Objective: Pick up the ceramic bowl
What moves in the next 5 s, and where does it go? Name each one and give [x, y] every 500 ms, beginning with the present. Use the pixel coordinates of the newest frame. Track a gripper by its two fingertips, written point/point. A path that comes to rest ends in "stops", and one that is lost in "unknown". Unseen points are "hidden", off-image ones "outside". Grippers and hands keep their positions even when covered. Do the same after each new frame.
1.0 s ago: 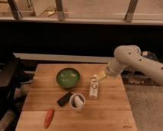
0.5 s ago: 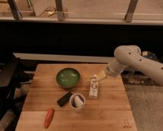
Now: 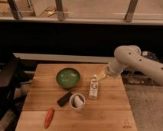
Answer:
robot's right gripper: [97, 81]/[112, 79] [97, 81]/[112, 79] [97, 81]/[112, 79] [88, 77]/[103, 76] [80, 73]/[94, 71] [81, 73]/[94, 71] [77, 72]/[91, 71] [74, 75]/[87, 74] [71, 79]/[83, 78] [73, 80]/[80, 80] [78, 78]/[79, 78]

